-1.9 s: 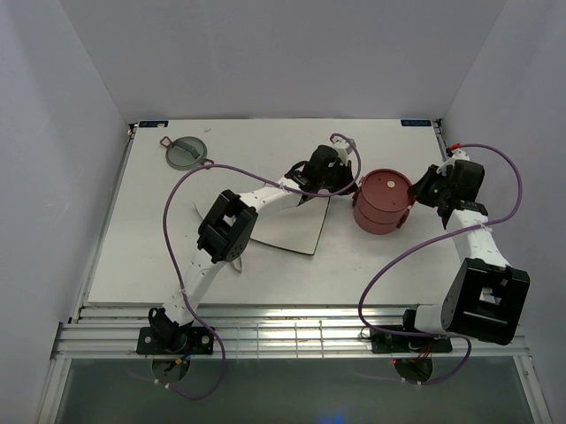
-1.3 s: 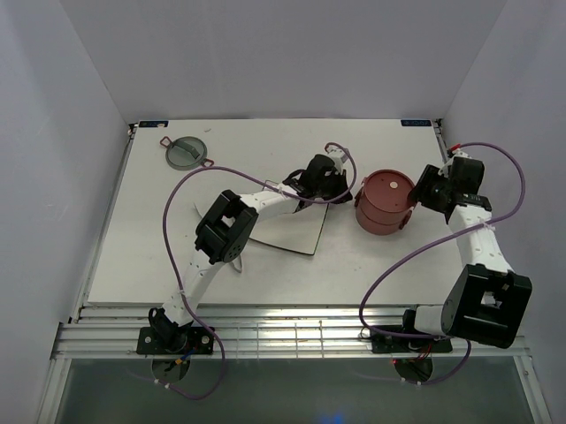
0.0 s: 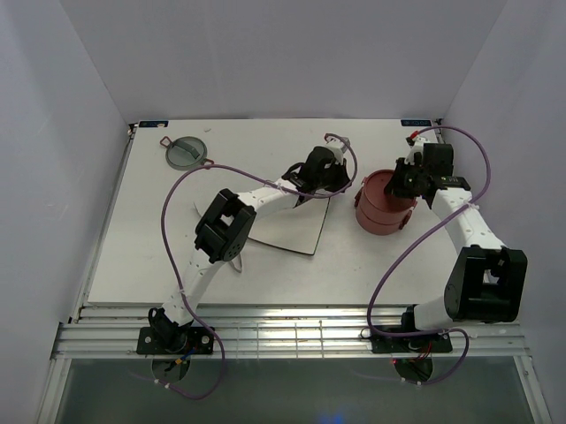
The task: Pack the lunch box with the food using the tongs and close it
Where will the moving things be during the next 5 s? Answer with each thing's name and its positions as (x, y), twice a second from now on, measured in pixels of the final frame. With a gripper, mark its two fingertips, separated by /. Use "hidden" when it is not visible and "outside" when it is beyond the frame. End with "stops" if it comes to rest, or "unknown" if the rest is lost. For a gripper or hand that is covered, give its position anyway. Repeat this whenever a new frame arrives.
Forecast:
transparent lid with red latches: (187, 153) (187, 153) (187, 153) (187, 153) (187, 153) (187, 153) (187, 153) (187, 152) (187, 152) (189, 148) (213, 139)
robot's left gripper: (351, 184)/(351, 184) (365, 195)/(365, 195) (354, 195)/(354, 195) (357, 189)/(357, 189) (366, 196)/(366, 196) (361, 205)/(361, 205) (284, 145)/(294, 144) (198, 135)/(217, 128) (176, 155)/(189, 146) (182, 151)/(192, 144) (202, 148)/(206, 146)
robot's right gripper: (385, 190)/(386, 190) (376, 183)/(376, 183) (382, 187)/(383, 187) (394, 198)/(394, 198) (390, 193)/(390, 193) (383, 184)/(383, 184) (371, 178)/(372, 178) (376, 181)/(384, 182) (375, 180)/(383, 181) stops

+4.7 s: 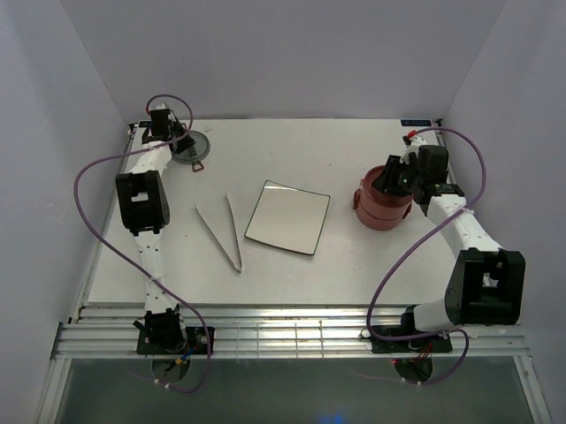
dark red round lunch box: (383, 198) (383, 198) (383, 198) (381, 198) (374, 203) (365, 216) (363, 222) stops
transparent lid with red latches: (190, 147) (224, 135) (304, 152) (350, 165) (345, 173) (351, 187) (365, 201) (369, 201) (368, 204) stops
robot's left gripper: (189, 146)/(193, 143) (224, 135)/(228, 134) (337, 152)/(338, 156) (342, 165)/(343, 170) (338, 174)/(338, 178) (341, 181)/(342, 185) (362, 203)/(363, 207) (368, 197)/(370, 201) (367, 200)/(369, 204) (364, 202)/(367, 206) (360, 200)/(370, 210)
robot's right gripper: (374, 183)/(382, 184) (365, 172)/(377, 172) (399, 170)/(418, 175) (405, 192)/(418, 198) (401, 191)/(407, 192) (391, 203)/(394, 204) (388, 213)/(405, 219) (396, 213)/(415, 220) (398, 207)/(419, 214) (396, 206)/(416, 213) (394, 209)/(415, 215)

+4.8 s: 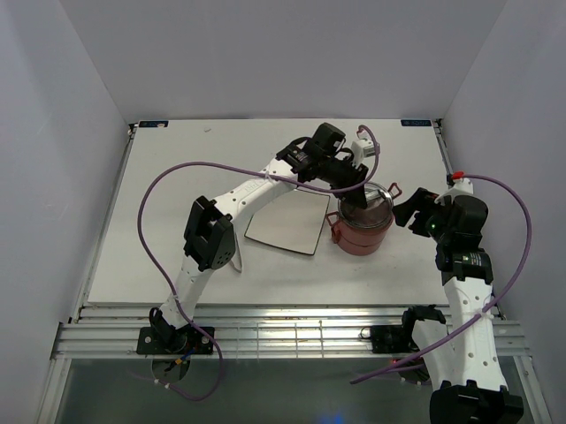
robot's left gripper: (363, 202)/(366, 206) (358, 195)/(371, 209) (343, 160)/(360, 174) (303, 187)/(317, 196) (315, 195)/(328, 207) (307, 207)/(320, 218) (309, 208)/(322, 218) (325, 214)/(336, 224) (327, 217)/(337, 226) (328, 217)/(338, 226) (332, 220)/(340, 230)
robot's right gripper: (395, 207)/(416, 213) (394, 209)/(415, 215) (395, 188)/(412, 193) (371, 188)/(390, 190) (371, 185)/(393, 185) (356, 187)/(366, 168) (359, 202)/(361, 184) (360, 212)/(361, 194) (364, 205)/(366, 189) (365, 207)/(367, 192) (366, 203)/(369, 183)

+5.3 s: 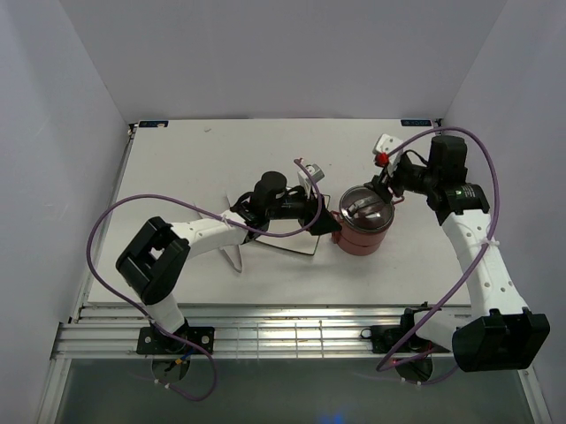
robot's left gripper: (333, 217)/(342, 227) (330, 214)/(339, 226) (324, 223)/(334, 233) (319, 214)/(331, 223) (319, 202)/(332, 211) (321, 201)/(335, 210) (321, 202)/(335, 211) (322, 202)/(335, 211) (322, 204)/(335, 213) (318, 204)/(331, 214) (314, 217)/(326, 229)
robot's right gripper: (365, 183)/(375, 164) (379, 174)/(395, 175) (367, 187)/(381, 191) (368, 190)/(382, 194) (369, 193)/(384, 196) (371, 193)/(386, 196) (369, 191)/(381, 193) (372, 192)/(381, 195) (378, 193)/(379, 193) (381, 156)/(395, 155) (363, 192)/(367, 175)

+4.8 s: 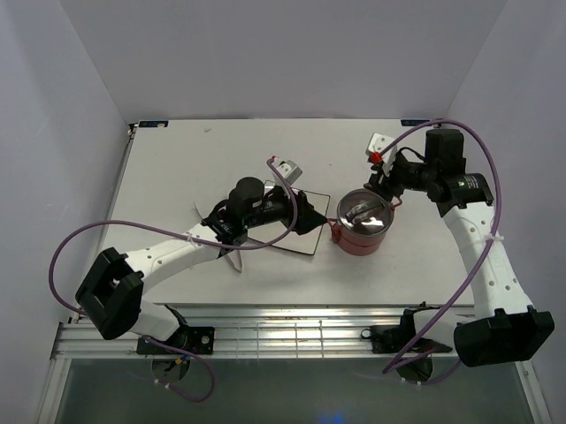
transparent lid with red latches: (364, 212) (364, 212) (364, 212) (364, 211) (371, 206) (377, 187) (381, 158) (359, 180) (349, 192) (355, 199) (365, 208)
robot's left gripper: (315, 208)/(327, 219) (310, 222)/(321, 235) (308, 228)/(319, 241) (308, 226)/(319, 240) (308, 228)/(319, 241) (304, 224)/(319, 238) (294, 207)/(309, 218) (267, 208)/(287, 209) (250, 221)/(272, 217) (250, 227)/(272, 225) (251, 226)/(273, 224)
robot's right gripper: (364, 184)/(371, 168) (360, 207)/(360, 189) (360, 216)/(360, 199) (362, 212)/(362, 200) (372, 203)/(372, 195) (370, 187)/(373, 179) (385, 154)/(393, 153) (356, 188)/(363, 193) (352, 184)/(360, 190) (363, 202)/(370, 208) (367, 202)/(373, 208)

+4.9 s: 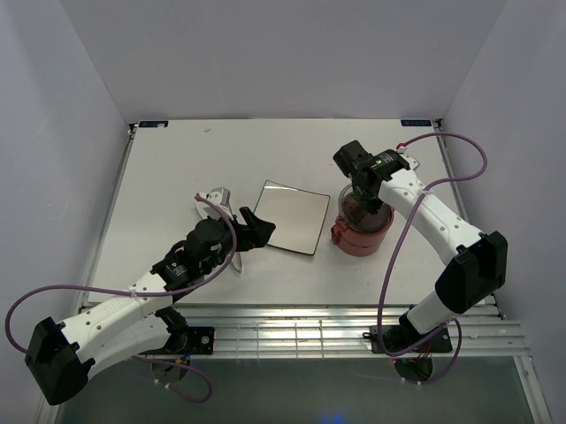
robot's left gripper: (251, 226)/(273, 224) (250, 225)/(272, 224) (248, 224)/(270, 222) (246, 223)/(269, 222) (272, 223)/(290, 232) (323, 199)/(337, 213) (358, 204)/(371, 219) (360, 202)/(370, 215) (361, 203)/(370, 217) (355, 201)/(365, 216) (350, 202)/(361, 219)
robot's right gripper: (367, 202)/(373, 208) (365, 201)/(372, 207) (364, 201)/(373, 210) (364, 198)/(376, 210) (369, 188)/(386, 198) (374, 187)/(393, 189) (386, 193)/(406, 190) (389, 195)/(411, 190) (388, 195)/(410, 190) (382, 193)/(404, 189) (377, 188)/(400, 186)

